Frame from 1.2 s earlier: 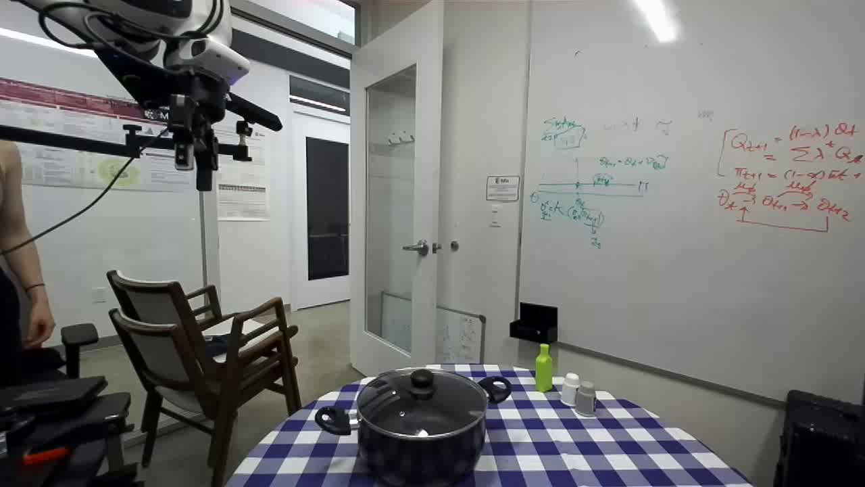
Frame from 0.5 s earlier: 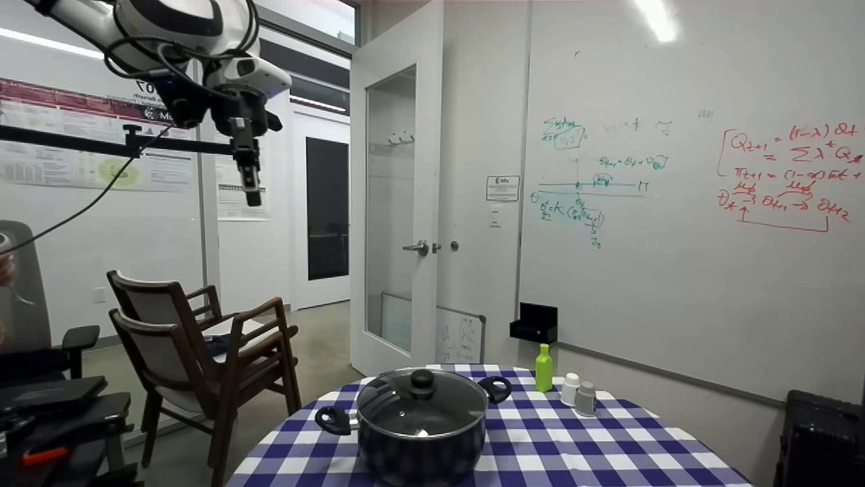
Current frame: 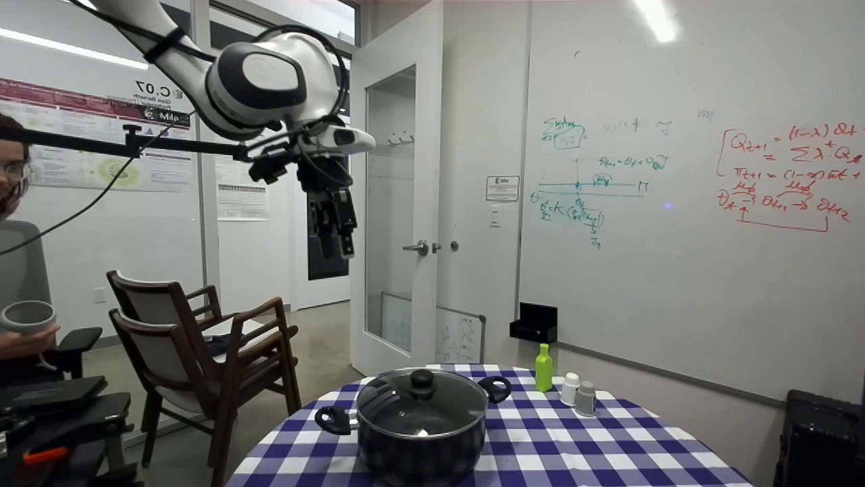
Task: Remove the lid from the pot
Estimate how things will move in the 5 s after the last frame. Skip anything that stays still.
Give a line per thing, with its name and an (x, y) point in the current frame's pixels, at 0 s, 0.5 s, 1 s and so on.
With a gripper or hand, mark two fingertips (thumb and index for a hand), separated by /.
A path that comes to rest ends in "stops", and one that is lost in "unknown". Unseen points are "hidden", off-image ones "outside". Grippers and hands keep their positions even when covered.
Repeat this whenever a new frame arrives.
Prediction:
glass lid with black knob: (422, 402) (422, 402) (422, 402) (422, 402) (422, 402) (422, 402) (422, 402) (420, 402) (414, 374) (386, 377) (359, 439)
human hand on the left: (24, 329)/(58, 327) (44, 358)/(77, 358) (50, 368)/(81, 369) outside outside outside outside (7, 350)/(37, 353) (1, 304)/(12, 310) outside outside
gripper: (349, 258)/(331, 258) (388, 327)/(363, 320) (413, 356)/(389, 343) (430, 374)/(408, 357) (434, 383)/(412, 365) (430, 392)/(409, 373) (426, 393)/(414, 380) (425, 390)/(414, 379) (419, 353)/(409, 343) (384, 354)/(380, 342) (352, 428)/(358, 404)

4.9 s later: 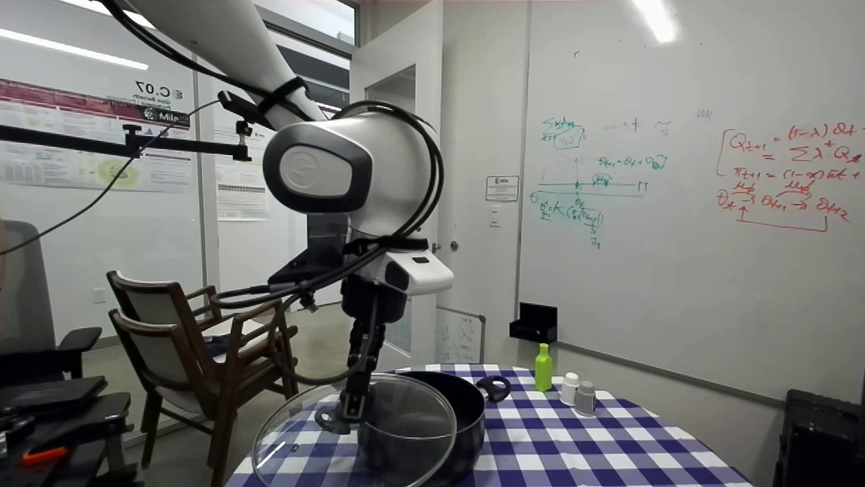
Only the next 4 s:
glass lid with black knob: (355, 434) (371, 453) (397, 483) (408, 486) hidden hidden hidden hidden hidden
human hand on the right: outside outside outside outside outside outside (0, 346)/(1, 356) (9, 348)/(11, 357) (24, 351)/(27, 358)
gripper: (353, 417)/(357, 395) (364, 438)/(372, 412) outside/(392, 461) outside outside outside outside/(389, 473) (317, 449)/(349, 406) (310, 318)/(314, 307)

